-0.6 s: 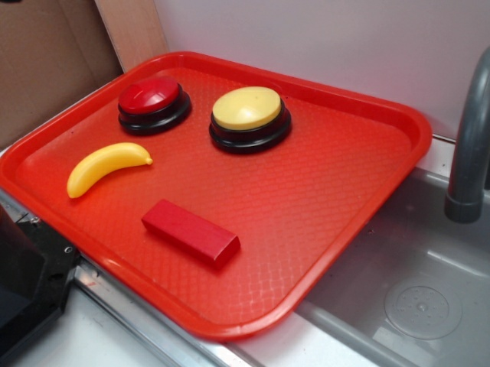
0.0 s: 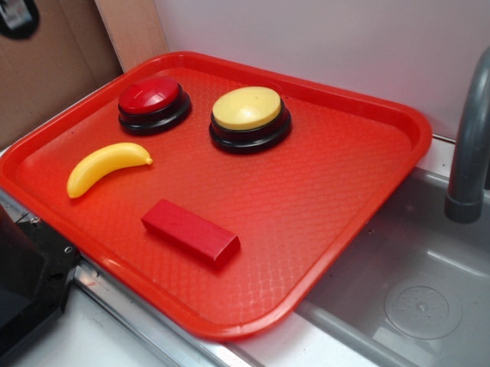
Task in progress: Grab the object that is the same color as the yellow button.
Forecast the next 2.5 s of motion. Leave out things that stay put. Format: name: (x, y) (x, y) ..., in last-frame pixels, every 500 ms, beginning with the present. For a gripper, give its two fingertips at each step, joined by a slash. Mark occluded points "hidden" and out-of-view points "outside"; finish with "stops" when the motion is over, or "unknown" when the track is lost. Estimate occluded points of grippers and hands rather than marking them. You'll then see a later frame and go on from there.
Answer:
yellow toy banana: (104, 164) (104, 165) (105, 166) (109, 149) (116, 120) (122, 97)
robot's right gripper: outside/(23, 13) (53, 84)/(87, 101) (101, 137)/(133, 157) (108, 146)/(139, 167) (115, 150)/(135, 164) (134, 69)/(160, 76)

